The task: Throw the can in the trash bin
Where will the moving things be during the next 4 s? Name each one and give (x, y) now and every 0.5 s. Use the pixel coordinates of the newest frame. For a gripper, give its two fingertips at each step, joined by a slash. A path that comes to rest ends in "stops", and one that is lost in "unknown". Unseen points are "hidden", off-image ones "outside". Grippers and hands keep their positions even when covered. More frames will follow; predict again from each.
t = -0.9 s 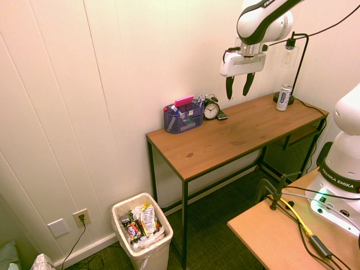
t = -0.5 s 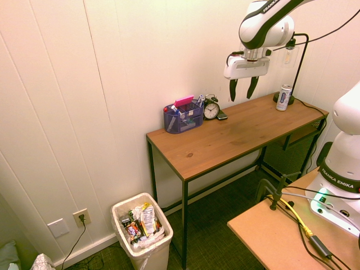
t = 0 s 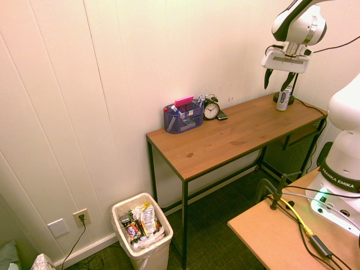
silver drink can: (284, 98) (284, 98) (284, 98) (283, 97) (275, 95) (250, 90) (207, 88) (164, 115) (148, 145)
robot gripper: (265, 89)/(282, 92) (270, 92)/(286, 95) (274, 95)/(289, 98) (276, 95)/(289, 98) (271, 93)/(281, 95) (245, 88)/(257, 87) (201, 88)/(213, 84) (157, 115)/(169, 108) (141, 147)/(152, 138)

